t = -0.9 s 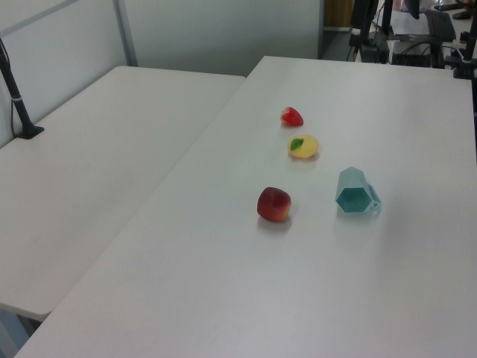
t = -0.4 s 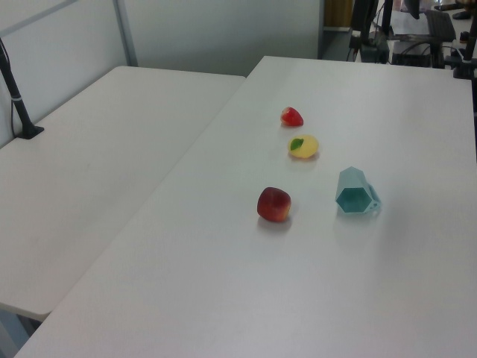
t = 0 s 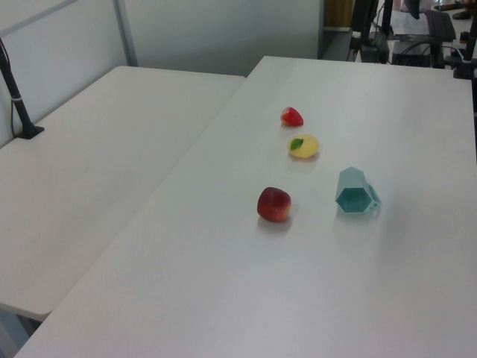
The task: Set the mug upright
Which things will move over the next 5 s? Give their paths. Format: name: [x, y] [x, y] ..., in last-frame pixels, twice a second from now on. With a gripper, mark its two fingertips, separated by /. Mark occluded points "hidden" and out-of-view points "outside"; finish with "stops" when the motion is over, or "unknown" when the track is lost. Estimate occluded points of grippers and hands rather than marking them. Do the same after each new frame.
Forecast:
teal pentagonal mug: [355, 191] [355, 191] [355, 191] [355, 191] [355, 191] [355, 191] [355, 191] [355, 190] [356, 184] [349, 166] [342, 140]
gripper: [362, 40]/[353, 49] [362, 42]/[354, 52] [367, 51]/[361, 65] [362, 78]/[356, 101] [365, 116]/[362, 148] [363, 153]/[358, 189] [355, 165]/[348, 201] [357, 168]/[351, 199] [358, 170]/[356, 179] [352, 163]/[352, 166] [342, 135]/[341, 137]

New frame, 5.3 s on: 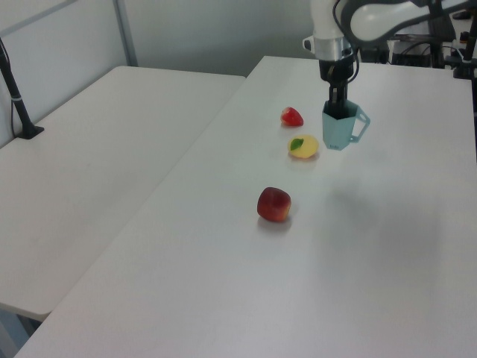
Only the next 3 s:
teal pentagonal mug: [341, 125] [349, 122] [347, 144] [343, 152] stops
gripper: [341, 123]/[340, 125] [346, 124]/[347, 125] [346, 145]/[346, 145] [347, 146]/[347, 151] [339, 125]/[338, 134] [342, 87]/[332, 94] [367, 58]/[352, 67]

